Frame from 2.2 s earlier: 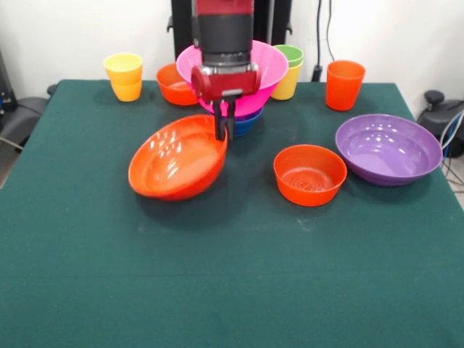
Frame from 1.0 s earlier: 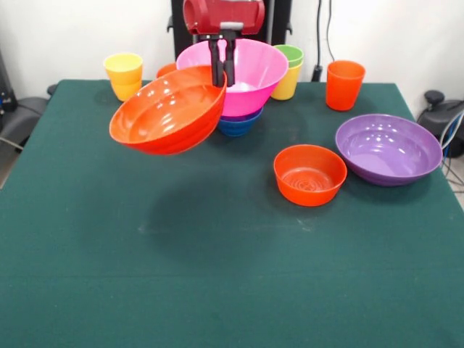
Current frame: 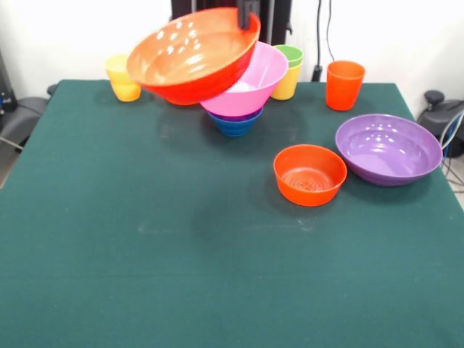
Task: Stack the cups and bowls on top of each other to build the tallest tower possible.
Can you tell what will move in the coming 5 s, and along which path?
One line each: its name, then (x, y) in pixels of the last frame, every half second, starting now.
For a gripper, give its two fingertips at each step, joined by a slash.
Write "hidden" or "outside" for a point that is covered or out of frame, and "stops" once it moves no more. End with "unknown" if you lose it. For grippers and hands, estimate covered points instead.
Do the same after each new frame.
large glossy orange bowl: (195, 55) (206, 24) (211, 2) (206, 6) (205, 4) (209, 8) (214, 19) (218, 32) (223, 35) (226, 36) (221, 43)
gripper: (245, 34)/(245, 34) outside outside outside outside outside outside (257, 7)/(257, 7) (263, 12)/(263, 12) (265, 13)/(265, 13) (262, 19)/(262, 19)

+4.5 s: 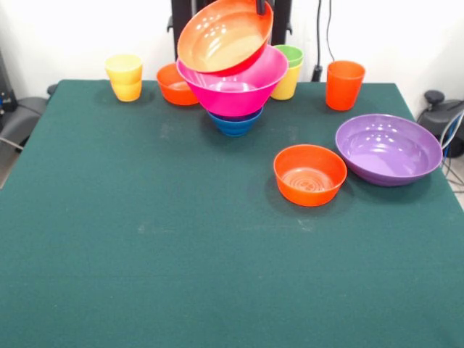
large glossy orange bowl: (226, 36) (221, 43) (219, 48) (220, 52) (225, 56) (233, 58) (238, 59) (242, 60) stops
gripper: (265, 13)/(265, 13) (262, 19)/(262, 19) (259, 28)/(259, 28) (259, 31)/(259, 31) (264, 35)/(264, 35) (275, 35)/(275, 35) (281, 35)/(281, 35) (283, 36)/(283, 36) stops

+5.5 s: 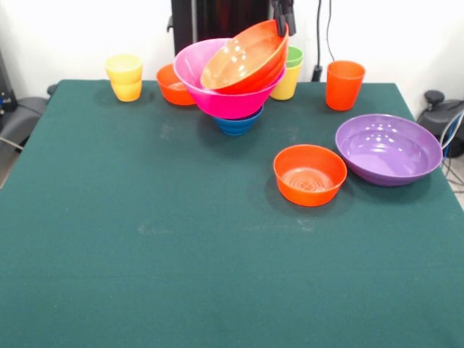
large glossy orange bowl: (246, 59) (236, 48) (225, 46) (213, 44) (209, 44) (206, 42) (208, 44) (214, 65) (206, 83) (176, 100) (184, 99)
large pink bowl: (231, 78) (230, 79) (230, 79) (230, 79) (230, 79) (230, 79) (230, 79) (223, 80) (205, 83) (178, 95) (183, 93)
small blue bowl: (235, 113) (235, 113) (235, 113) (235, 113) (235, 113) (235, 113) (235, 113) (234, 113) (229, 110) (218, 107) (224, 106)
gripper: (287, 35)/(287, 35) (278, 26)/(278, 26) (265, 25)/(265, 25) (257, 25)/(257, 25) (252, 24)/(252, 24) (251, 21)/(251, 21) (250, 23)/(250, 23) (263, 25)/(249, 25) (269, 26)/(247, 26) (269, 25)/(247, 26) (271, 23)/(249, 23)

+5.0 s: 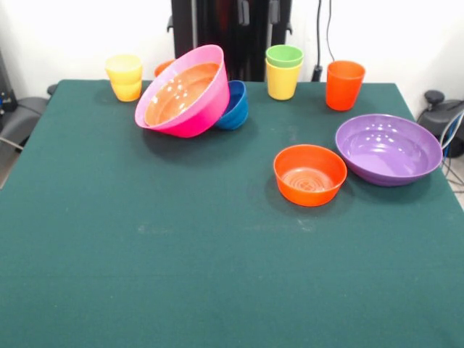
gripper: (271, 23)/(249, 23) (272, 23)/(249, 23) (271, 23)/(249, 23) (258, 26)/(235, 26) (246, 34)/(224, 35) (242, 41)/(221, 43) (243, 45)/(224, 48) (241, 47)/(222, 49) (230, 47)/(211, 48) (220, 49)/(200, 49) (225, 55)/(206, 56)

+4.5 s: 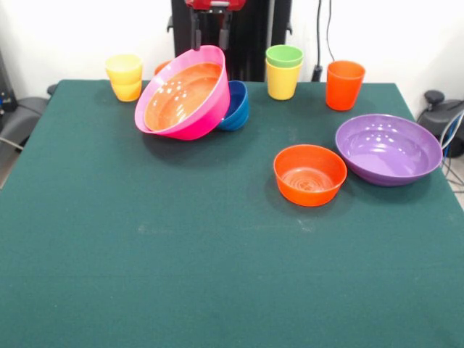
large glossy orange bowl: (185, 100) (185, 100) (185, 100) (184, 100) (183, 100) (191, 99) (212, 98) (228, 80) (203, 60) (178, 62) (158, 65)
large pink bowl: (183, 94) (183, 94) (183, 94) (182, 94) (181, 95) (189, 94) (210, 91) (225, 73) (201, 54) (178, 59) (159, 62)
small blue bowl: (225, 106) (225, 106) (225, 106) (236, 108) (243, 109) (247, 109) (255, 108) stops
gripper: (220, 49)/(200, 49) (225, 55)/(206, 56) (230, 58)/(211, 60) (222, 60)/(222, 60) (223, 62)/(223, 62) (229, 62)/(229, 62) (250, 56)/(250, 56) (259, 34)/(259, 34) (237, 15)/(237, 15) (227, 20)/(227, 20) (206, 25)/(206, 25)

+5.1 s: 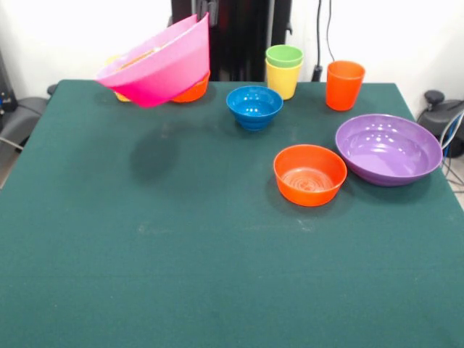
large glossy orange bowl: (154, 65) (149, 84) (146, 108) (146, 125) (161, 139) (184, 146) (181, 150) stops
large pink bowl: (156, 63) (150, 82) (146, 106) (146, 123) (160, 136) (183, 141) (180, 145) stops
gripper: (206, 25)/(206, 25) (208, 37)/(208, 37) (207, 65)/(207, 65) (202, 86)/(202, 86) (207, 95)/(207, 95) (218, 95)/(196, 91) (215, 89)/(194, 84) (218, 72)/(199, 70) (212, 55)/(197, 56) (219, 59)/(205, 62) (224, 61)/(208, 65)

